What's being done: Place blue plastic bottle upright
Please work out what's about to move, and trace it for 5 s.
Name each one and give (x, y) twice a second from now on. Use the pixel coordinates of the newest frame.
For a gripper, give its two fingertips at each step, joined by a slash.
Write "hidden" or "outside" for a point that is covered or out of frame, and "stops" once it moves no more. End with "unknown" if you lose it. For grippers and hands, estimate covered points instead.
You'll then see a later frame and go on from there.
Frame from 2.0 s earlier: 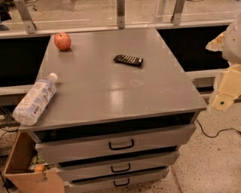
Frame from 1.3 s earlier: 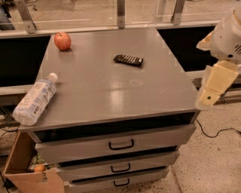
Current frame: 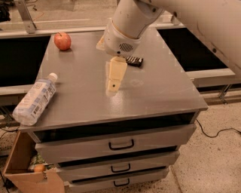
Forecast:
clear plastic bottle with blue label: (35, 101) (35, 101) (35, 101) (35, 101) (35, 101) (35, 101) (35, 101) (35, 101) (35, 101) (36, 102) (42, 96)
robot gripper: (111, 95)/(97, 47) (105, 94)/(89, 47) (99, 93)/(82, 46) (89, 89)/(68, 45) (82, 89)/(57, 48) (77, 92)/(48, 54) (71, 99)/(37, 64) (67, 101)/(29, 72) (67, 104)/(27, 82) (64, 104)/(33, 90) (66, 96)/(45, 84)

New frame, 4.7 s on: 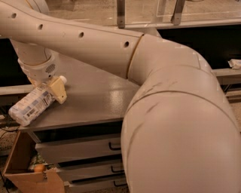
clear plastic bottle with blue label: (37, 103) (45, 93) (53, 80) (61, 67) (69, 53) (84, 31) (95, 22) (99, 22) (114, 24) (132, 31) (139, 31)
robot gripper: (61, 103)/(40, 91) (68, 92)/(47, 80) (76, 79)/(54, 67) (84, 66)/(61, 54) (92, 52)/(68, 40) (105, 30)/(80, 19) (114, 20)/(90, 11) (116, 20)/(92, 12) (127, 23)/(104, 19) (127, 23)/(137, 25) (127, 21)/(147, 25)

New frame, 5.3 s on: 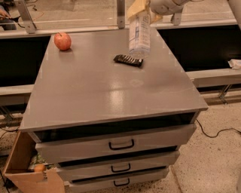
clear plastic bottle with blue label: (140, 29) (140, 28) (143, 27) (148, 27) (152, 27) (149, 27) (147, 28) (151, 32) (157, 35) (162, 38) (165, 42)
robot gripper: (128, 20)/(147, 23) (128, 19)/(146, 22) (132, 18)/(146, 19) (137, 17)/(147, 15) (143, 16)/(147, 12) (140, 18)/(144, 13) (138, 20)/(143, 14) (144, 28)/(148, 18) (152, 33)/(155, 22) (158, 36)/(161, 25) (162, 40)/(165, 29)

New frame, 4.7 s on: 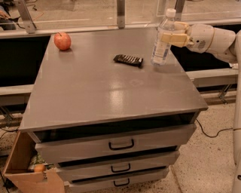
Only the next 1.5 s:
clear plastic bottle with blue label: (163, 39) (166, 44) (167, 46) (168, 47)
robot gripper: (160, 37)/(163, 26) (163, 41)/(166, 30) (167, 49)/(170, 31) (173, 58)/(175, 30)

